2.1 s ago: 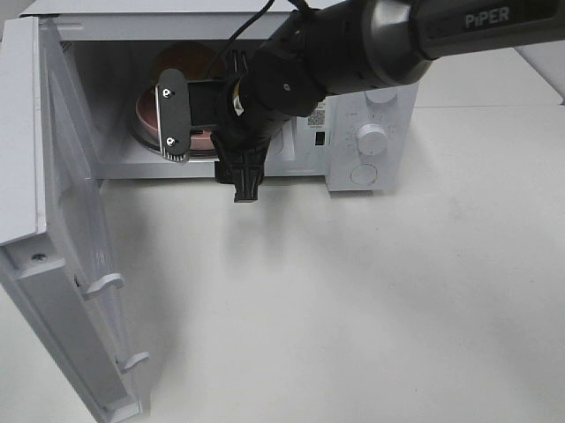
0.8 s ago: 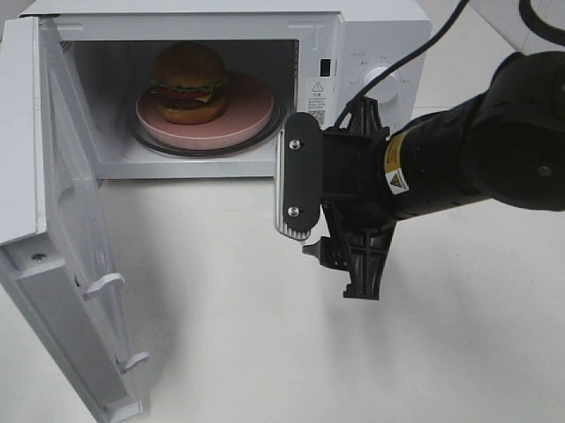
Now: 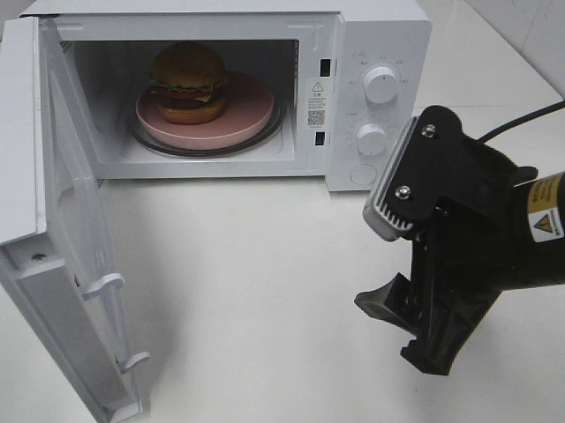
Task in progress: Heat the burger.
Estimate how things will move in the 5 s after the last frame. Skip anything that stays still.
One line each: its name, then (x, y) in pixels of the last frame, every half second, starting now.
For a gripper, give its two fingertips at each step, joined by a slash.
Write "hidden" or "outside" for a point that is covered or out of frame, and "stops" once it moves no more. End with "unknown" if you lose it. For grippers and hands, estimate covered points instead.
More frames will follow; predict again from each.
right gripper: (355, 300)/(375, 215) (452, 369)/(465, 302) (530, 421)/(538, 371) outside outside outside outside outside outside outside outside

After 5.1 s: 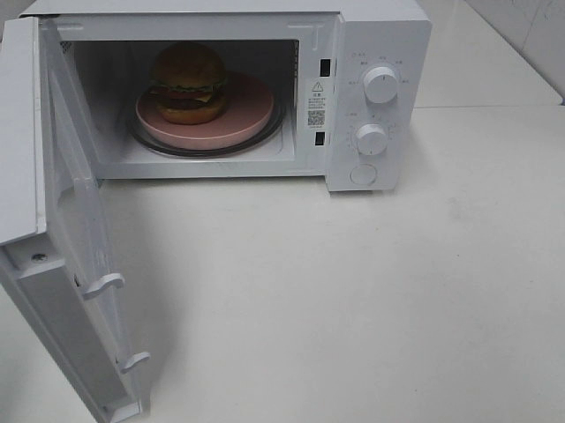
white microwave door: (64, 214) (64, 214) (64, 214) (65, 214) (122, 186) (164, 157) (173, 139) (183, 121) (187, 111) stops
left gripper: outside outside outside outside (89, 145)/(92, 153) (121, 132)/(124, 140) (173, 112)/(177, 119) (226, 92)/(230, 98) (269, 79)/(274, 84) (298, 74)/(303, 78) (296, 84)/(302, 89)

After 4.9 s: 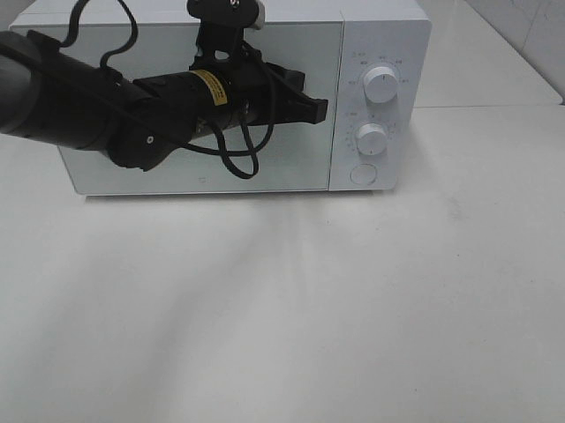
left gripper: (298, 76)/(304, 80) (288, 118)/(294, 123) (275, 185)/(283, 190) (162, 258)/(169, 259) (20, 198)/(26, 199) outside outside outside outside outside outside

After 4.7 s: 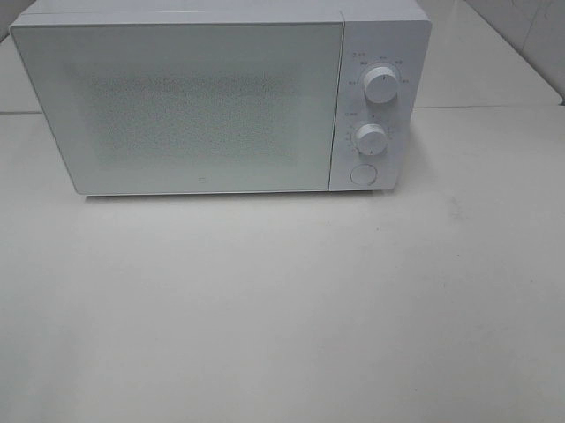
right gripper: outside outside outside outside (525, 89)/(563, 86) (499, 113)/(560, 110) (452, 147)/(527, 146) (392, 170)/(468, 170) (359, 170)/(432, 170) (366, 150)/(435, 151) (359, 139)/(422, 139)

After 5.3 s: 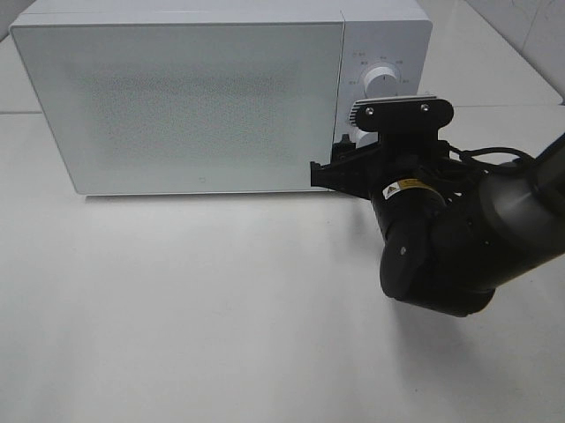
right gripper: (344, 139)/(404, 139) (338, 135)/(396, 135) (340, 134)/(397, 134) (350, 136)/(390, 136) (355, 136)/(387, 136) (358, 131)/(385, 143) (365, 125)/(378, 151) (373, 124)/(369, 153) (374, 123)/(367, 153) (373, 123)/(366, 155) (370, 120)/(364, 161)

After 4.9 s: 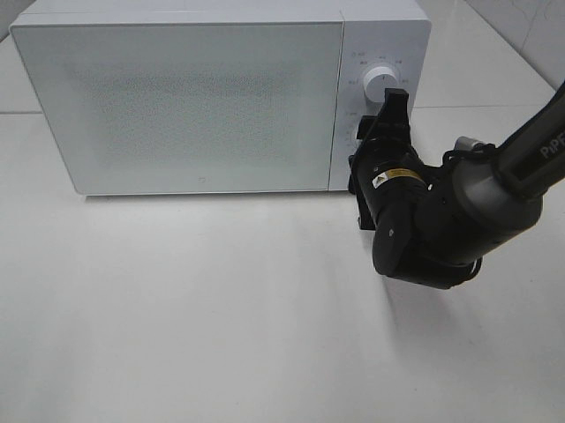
right gripper: (370, 120)/(360, 160) (370, 118)/(380, 165) (374, 131)/(401, 180) (388, 199)/(428, 233) (403, 267)/(455, 286) (459, 309)/(543, 339) outside outside outside outside outside

